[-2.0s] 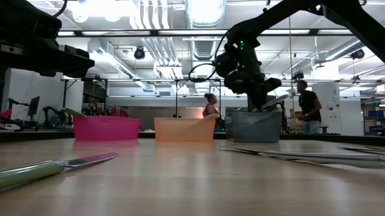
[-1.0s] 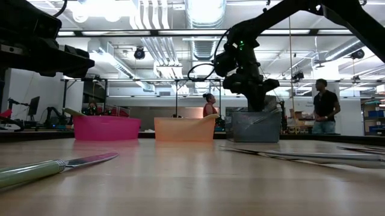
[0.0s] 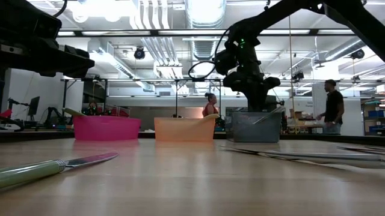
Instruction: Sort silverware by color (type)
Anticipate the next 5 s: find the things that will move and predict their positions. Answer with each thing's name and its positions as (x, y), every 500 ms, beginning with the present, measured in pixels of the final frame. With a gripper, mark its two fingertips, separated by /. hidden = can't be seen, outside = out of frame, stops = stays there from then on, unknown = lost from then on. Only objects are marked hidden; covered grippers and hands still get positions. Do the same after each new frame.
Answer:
robot's left gripper: (92, 65)/(86, 64) (92, 65)/(87, 64) (92, 66)/(87, 63) (96, 69)/(92, 66) (96, 69)/(92, 66) (96, 70)/(92, 66) (99, 72)/(96, 68) (99, 72)/(96, 68) (101, 74)/(98, 71) (101, 76)/(99, 72) (102, 77)/(101, 74)
robot's right gripper: (252, 111)/(257, 111) (248, 104)/(252, 105) (235, 82)/(238, 82) (207, 61)/(209, 62) (185, 57)/(187, 58) (186, 90)/(189, 91) (191, 107)/(194, 107) (183, 108)/(186, 109) (172, 115)/(175, 115) (172, 119)/(175, 119) (163, 108)/(168, 110)

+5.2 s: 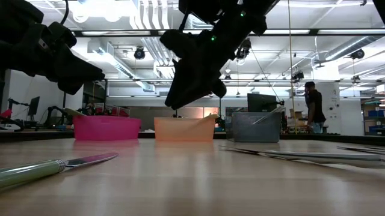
knife with cream handle: (383, 152) (383, 152) (383, 152) (383, 152) (383, 152) (383, 152) (379, 153) (360, 149) (303, 123) (211, 72) (175, 38)
robot's right gripper: (164, 108)/(169, 111) (236, 124)/(241, 127) (294, 122)/(296, 123) (342, 117)/(343, 116) (361, 119)/(369, 119) (378, 144)/outside (384, 173)/outside (362, 165)/(364, 165) (284, 126)/(285, 127) (190, 64)/(191, 64) (174, 22)/(174, 23)

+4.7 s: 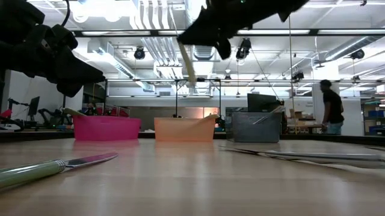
knife with cream handle: (183, 50) (169, 31) (155, 17) (167, 34) (178, 45) (196, 64) (203, 83) (201, 97) (197, 106) (196, 109) (196, 109)
robot's right gripper: (175, 44)/(175, 45) (169, 23)/(169, 23) (152, 11)/(153, 11) (162, 32)/(162, 32) (170, 44)/(170, 44) (194, 70)/(195, 70) (196, 85)/(196, 85) (196, 99)/(196, 99) (194, 107)/(194, 106) (193, 110)/(193, 110) (192, 110)/(193, 110)

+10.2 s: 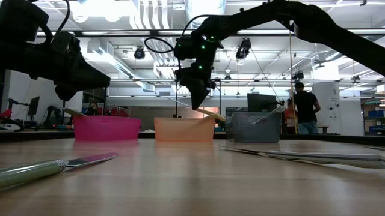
knife with cream handle: (196, 109) (194, 109) (192, 125) stops
robot's left gripper: (108, 84)/(109, 81) (108, 84)/(109, 81) (108, 84)/(109, 81) (105, 86)/(105, 82) (100, 75)/(100, 69) (90, 63)/(88, 56) (104, 43)/(101, 35) (123, 26)/(121, 19) (127, 44)/(125, 39) (83, 90)/(83, 87) (81, 94)/(81, 92)
robot's right gripper: (192, 110)/(193, 110) (190, 110)/(192, 109) (188, 105)/(191, 105) (177, 88)/(179, 88) (167, 65)/(168, 66) (156, 51)/(158, 52) (153, 32)/(156, 34) (168, 33)/(169, 35) (184, 33)/(185, 35) (189, 44)/(191, 45) (212, 49)/(212, 50)

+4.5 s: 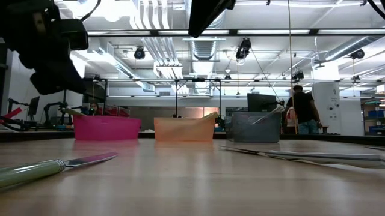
robot's left gripper: (83, 90)/(83, 87) (81, 94)/(81, 92) (97, 73)/(96, 71) (108, 73)/(107, 71) (79, 91)/(77, 88) (76, 79)/(73, 76) (81, 71)/(78, 69) (88, 75)/(86, 73) (92, 76)/(90, 74) (92, 73)/(90, 71) (93, 73)/(91, 70)
robot's right gripper: (189, 44)/(191, 45) (212, 49)/(212, 50) (211, 46)/(212, 47) (204, 51)/(205, 51) (204, 57)/(205, 57) (232, 85)/(233, 85) (275, 117)/(276, 117) (279, 117)/(283, 119) (273, 119)/(281, 121) (258, 116)/(267, 119) (271, 161)/(282, 162)

